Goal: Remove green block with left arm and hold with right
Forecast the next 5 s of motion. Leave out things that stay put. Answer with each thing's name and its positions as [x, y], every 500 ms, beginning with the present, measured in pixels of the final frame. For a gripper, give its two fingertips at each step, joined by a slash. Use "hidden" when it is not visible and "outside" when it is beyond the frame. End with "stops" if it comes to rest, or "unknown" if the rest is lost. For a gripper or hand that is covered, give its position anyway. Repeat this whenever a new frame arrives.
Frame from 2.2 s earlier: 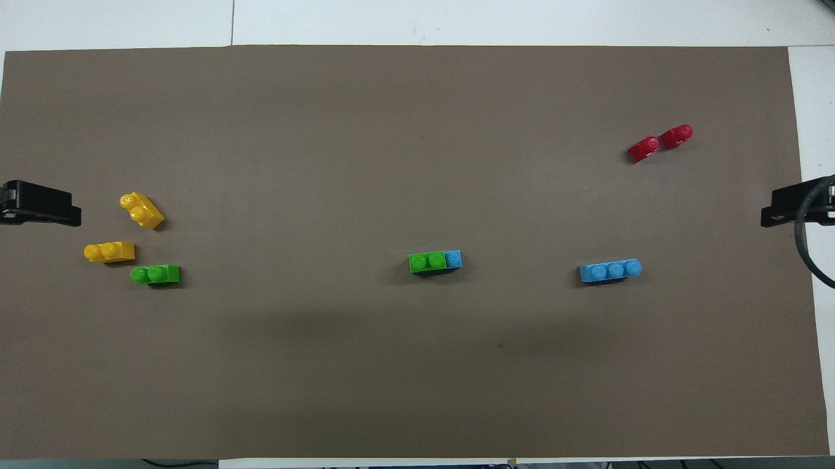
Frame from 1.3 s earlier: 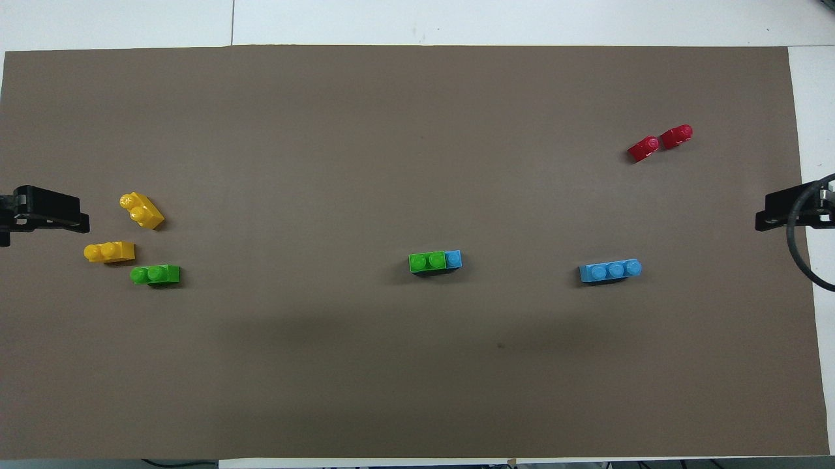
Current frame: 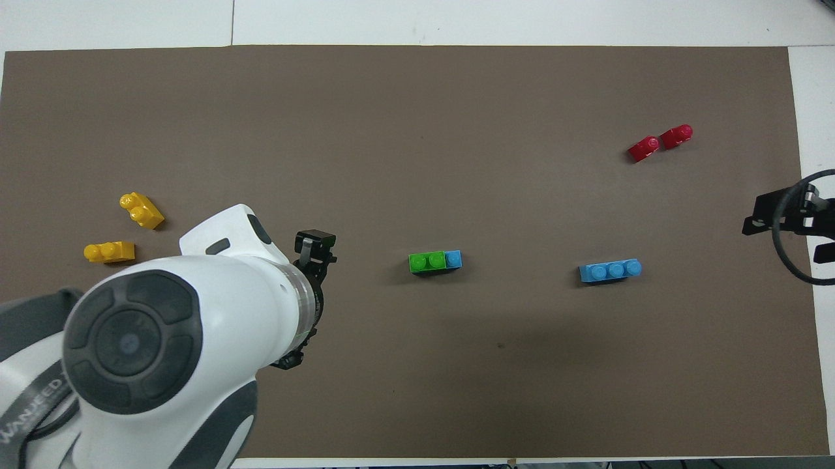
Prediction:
robot's left gripper: [323, 257]/[304, 322] [358, 246]/[353, 307] [391, 245]/[396, 299] [394, 231]/[403, 282] [400, 230]/[413, 277] [407, 236]/[421, 282] [413, 242]/[426, 287] stops
robot's right gripper: [816, 253]/[750, 228] [753, 280]/[706, 228] [682, 294]/[655, 233] [643, 296]/[622, 236] [599, 298]/[580, 242] [573, 287]/[563, 233] [531, 264]/[529, 212] [524, 262]/[519, 212] [523, 267]/[514, 219] [500, 269]/[492, 223] [485, 268]/[478, 223]

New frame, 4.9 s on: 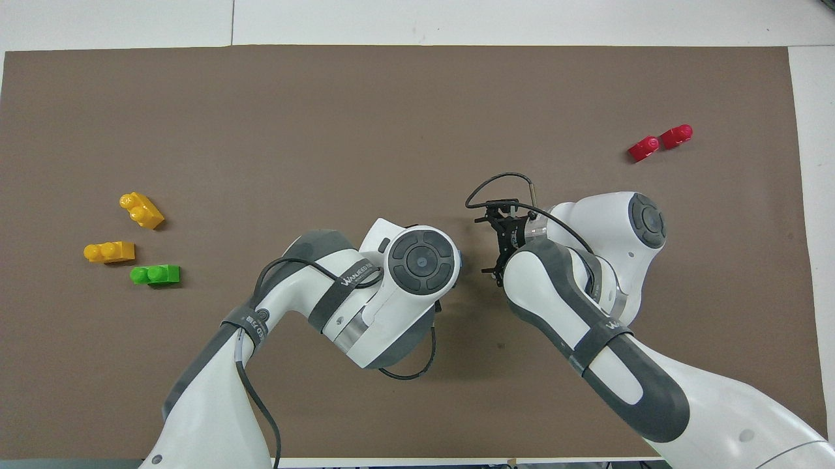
green block: hidden hidden hidden hidden hidden hidden hidden hidden hidden [250, 224] [204, 232]
robot's left gripper: [410, 245]/[423, 290] [411, 244]/[424, 290] [411, 244]/[424, 289] [410, 243]/[423, 288] [409, 243]/[422, 288] [406, 240]/[420, 285] [409, 244]/[420, 279] [410, 247]/[415, 264] [369, 244]/[372, 263] [245, 211]/[239, 229] [199, 217]/[189, 233]
robot's right gripper: [486, 268]/[479, 223] [466, 269]/[461, 225] [457, 272]/[452, 228] [456, 272]/[450, 228] [449, 270]/[444, 230] [444, 259]/[442, 241] [443, 260]/[440, 243] [442, 260]/[440, 243] [441, 261]/[438, 244] [441, 261]/[438, 244] [451, 256]/[447, 239]

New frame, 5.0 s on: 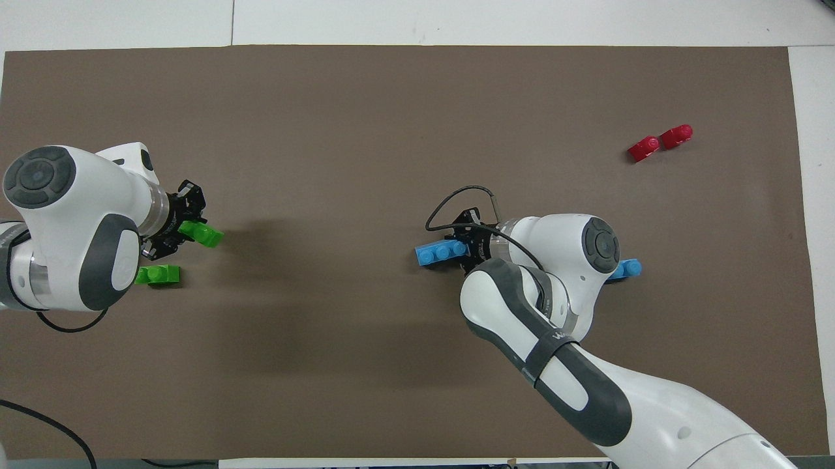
long blue block: [442, 251] [456, 248] [463, 247] [471, 246] [496, 245] [519, 236] [542, 224] [576, 216] stops
robot's left gripper: [198, 218]/[188, 233] [206, 222]/[195, 235] [211, 222]/[199, 235] [214, 216]/[188, 239] [190, 184]/[149, 211] [156, 159]/[104, 180] [102, 173]/[34, 187] [76, 223]/outside [74, 218]/outside [84, 226]/[8, 231] [83, 232]/[8, 237]
robot's right gripper: [454, 255]/[449, 238] [467, 252]/[462, 235] [475, 251]/[470, 234] [481, 250]/[476, 234] [499, 250]/[493, 234] [530, 242]/[523, 225] [549, 227]/[542, 210] [587, 219]/[580, 202] stops

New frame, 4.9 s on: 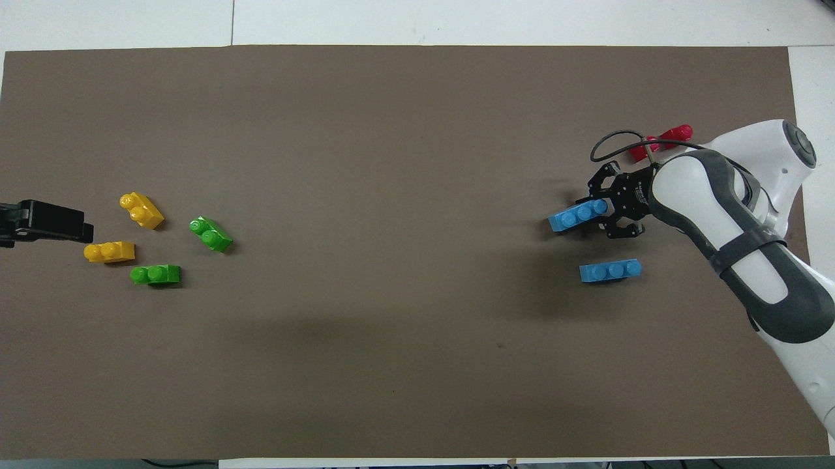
robot's right gripper: [586, 219]/[579, 203] [579, 223]/[570, 203] [578, 227]/[566, 201] [575, 227]/[563, 202] [573, 228]/[561, 202] [576, 225]/[563, 197] [585, 231]/[568, 194] [618, 234]/[591, 186] [666, 225]/[626, 179] [772, 218]/[707, 197] [818, 236]/[742, 223]

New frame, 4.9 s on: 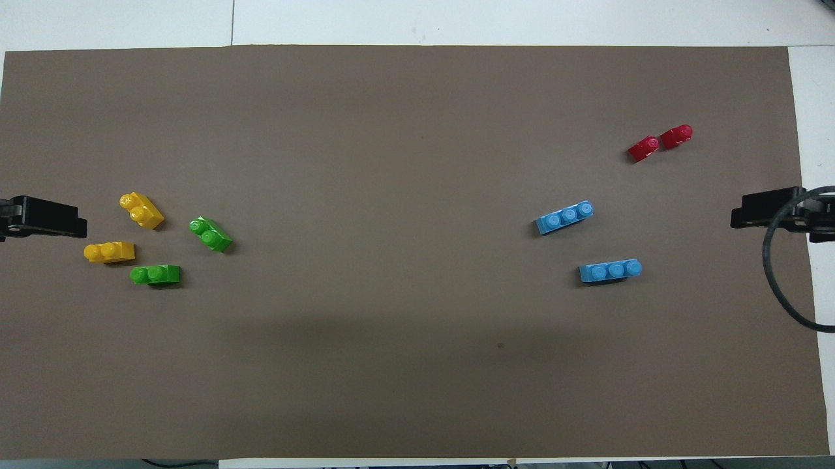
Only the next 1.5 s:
robot's right gripper: [814, 233]/[739, 220] [819, 241]/[743, 228] [827, 231]/[750, 217] outside/[768, 215]

